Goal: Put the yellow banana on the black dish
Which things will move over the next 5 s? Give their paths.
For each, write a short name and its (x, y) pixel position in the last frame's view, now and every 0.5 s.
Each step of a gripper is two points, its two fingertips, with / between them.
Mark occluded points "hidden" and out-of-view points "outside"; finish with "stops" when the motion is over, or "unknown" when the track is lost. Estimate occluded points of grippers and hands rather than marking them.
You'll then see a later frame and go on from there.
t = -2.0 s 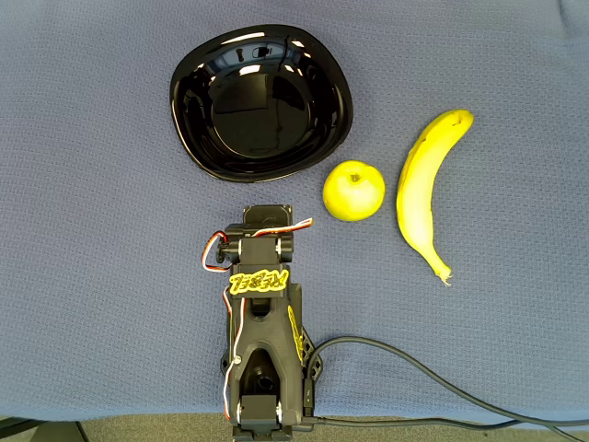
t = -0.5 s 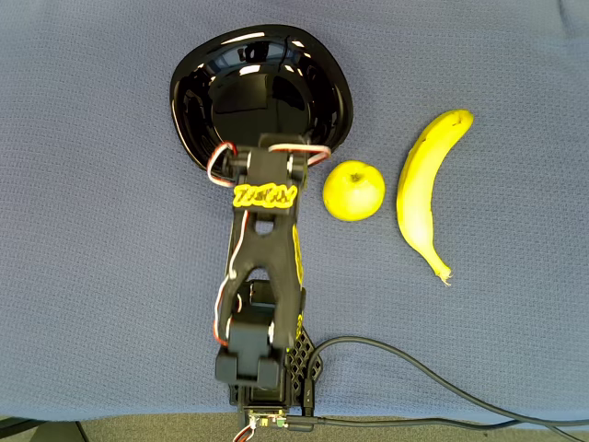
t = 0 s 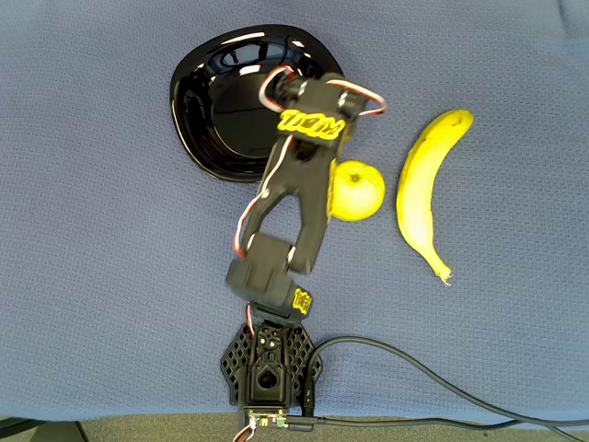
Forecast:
yellow banana: (421, 188) (421, 188) (421, 188) (421, 188) (421, 188) (421, 188) (421, 188) (420, 191) (418, 197) (408, 197) (401, 176)
black robot gripper: (307, 136)/(320, 140) (348, 123)/(377, 134) (382, 130)/(426, 152) (407, 151)/(456, 179) (406, 158)/(454, 185) (398, 162)/(442, 186) (398, 167)/(438, 188) (400, 172)/(436, 190) (402, 177)/(434, 192) (394, 175)/(424, 189) (387, 153)/(418, 166)

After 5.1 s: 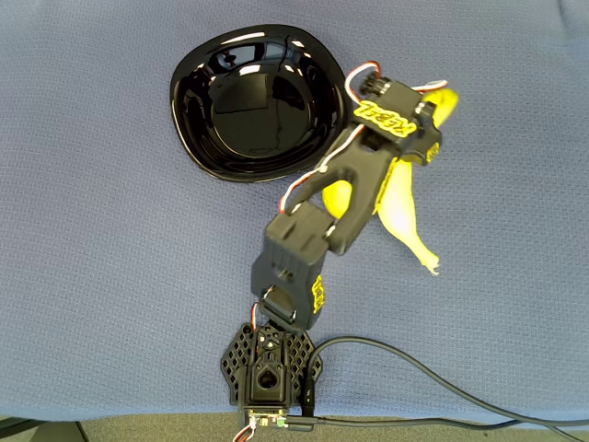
yellow banana: (400, 171) (373, 177) (324, 162) (276, 148) (236, 132) (221, 113) (234, 113) (247, 113) (257, 114) stops
black robot gripper: (386, 148)/(418, 161) (353, 154)/(387, 164) (301, 141)/(335, 145) (250, 129)/(285, 127) (211, 114)/(246, 109) (199, 97)/(233, 91) (213, 96)/(248, 92) (228, 96)/(264, 94) (237, 96)/(275, 96) (227, 99)/(267, 97) (225, 114)/(259, 110)

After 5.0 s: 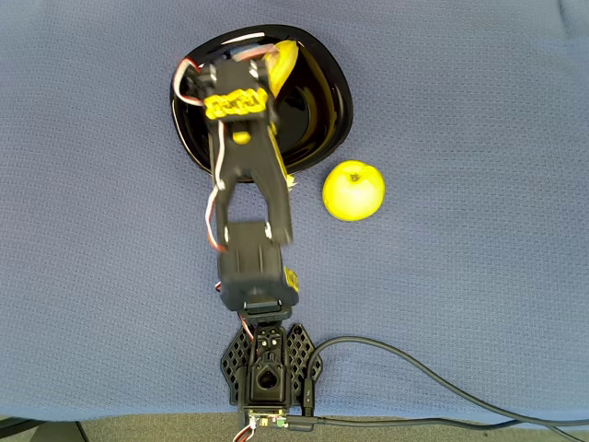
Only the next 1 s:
black robot gripper: (225, 114)/(259, 110) (231, 168)/(249, 165) (235, 202)/(248, 200)

